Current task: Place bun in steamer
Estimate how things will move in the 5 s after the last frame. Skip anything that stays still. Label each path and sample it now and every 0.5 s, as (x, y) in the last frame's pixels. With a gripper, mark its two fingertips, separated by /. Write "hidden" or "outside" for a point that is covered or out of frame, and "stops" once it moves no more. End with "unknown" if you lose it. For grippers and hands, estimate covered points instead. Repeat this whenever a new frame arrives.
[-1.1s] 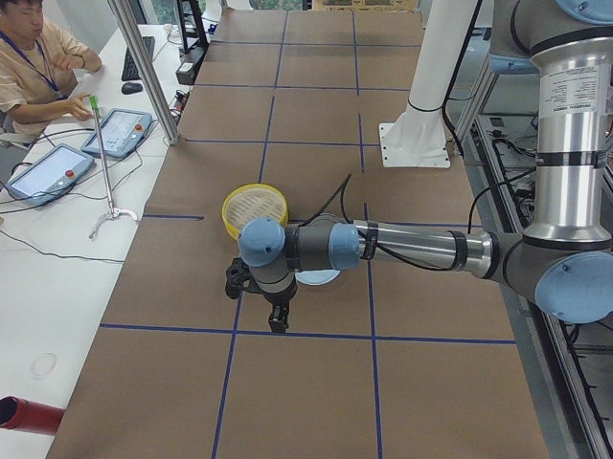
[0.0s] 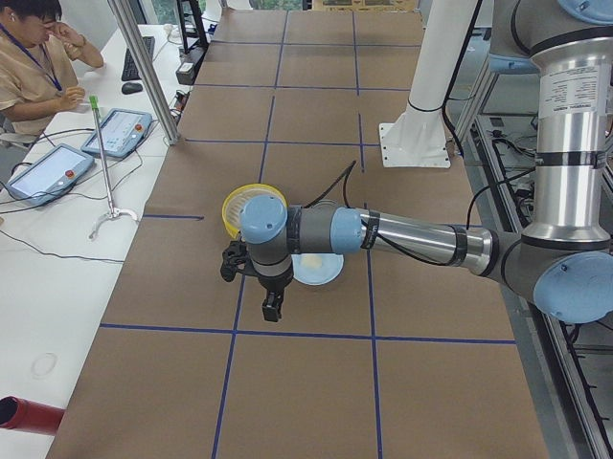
white bun: (311, 262) (311, 262) (311, 262) (311, 262) (311, 262) (311, 262) (311, 258) (310, 254) (299, 239) (277, 212) (267, 207)
robot's left gripper: (275, 315)/(285, 282) (275, 297)/(287, 267) (297, 278)/(304, 251) (313, 273)/(316, 249) (310, 274)/(314, 252) (311, 273)/(314, 254) (311, 273)/(314, 257) (311, 267)/(312, 258) (303, 244)/(305, 236) (275, 216)/(277, 209) (260, 215)/(261, 208)

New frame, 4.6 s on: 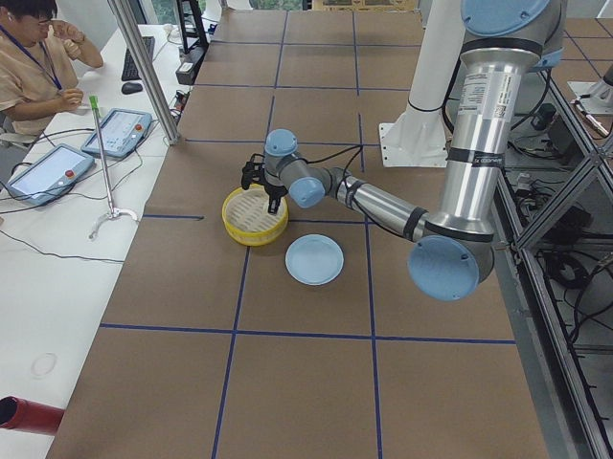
white bun: (273, 207) (266, 207) (261, 208) (261, 208) (262, 208) (262, 208) hidden hidden (262, 208) stops
robot's left gripper: (270, 214)/(272, 206) (260, 215)/(261, 208) (263, 216)/(264, 209) (264, 217)/(265, 208) (262, 220)/(263, 201) (237, 220)/(244, 198) (231, 270)/(245, 243) (250, 311)/(262, 278) (270, 327)/(278, 292) (278, 332)/(285, 297) (279, 334)/(286, 299)

